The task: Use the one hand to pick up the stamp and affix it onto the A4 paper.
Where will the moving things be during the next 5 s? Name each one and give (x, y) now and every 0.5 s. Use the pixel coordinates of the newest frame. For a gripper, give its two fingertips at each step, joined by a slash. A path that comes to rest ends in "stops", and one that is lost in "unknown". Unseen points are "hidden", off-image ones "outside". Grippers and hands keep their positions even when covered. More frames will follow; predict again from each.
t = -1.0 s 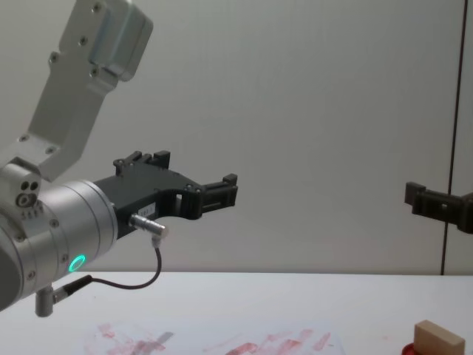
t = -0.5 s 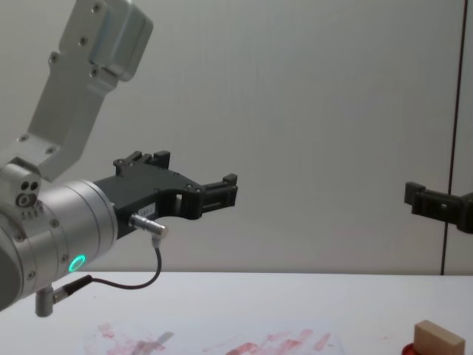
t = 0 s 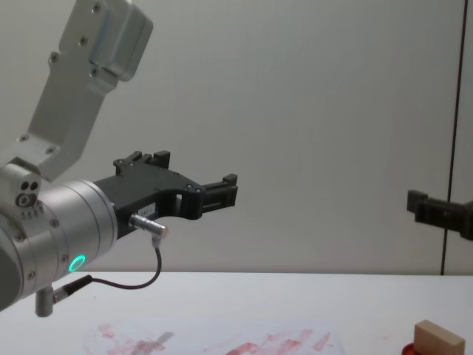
wooden block stamp: (439, 345) (439, 345) (439, 345) (439, 345) (439, 345) (438, 345) (424, 320) (382, 297) (333, 305) (306, 329) (298, 347)
robot's right gripper: (408, 201)/(472, 188) (423, 250)/outside (424, 293)/outside (416, 319)/(469, 298) (415, 336)/(457, 318) (424, 344)/(440, 337) (420, 320)/(432, 315) (373, 285)/(384, 279) (320, 301)/(332, 295) (293, 328)/(304, 321) (287, 349)/(299, 341)

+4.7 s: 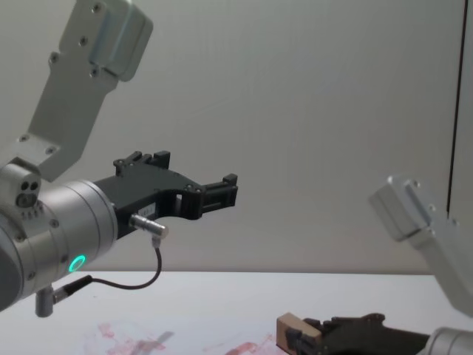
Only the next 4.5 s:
wooden block stamp: (299, 339) (297, 352) (297, 354) (301, 317) (335, 268) (374, 281) (412, 308) (430, 326) (433, 338) (435, 345)
robot's right gripper: (288, 337)/(300, 330) (287, 354)/(299, 347) outside (288, 327)/(300, 320) (323, 256)/(335, 252) (375, 270)/(387, 266) (409, 301)/(421, 296) (423, 333)/(435, 328) (414, 340)/(440, 329) (396, 292)/(447, 274)

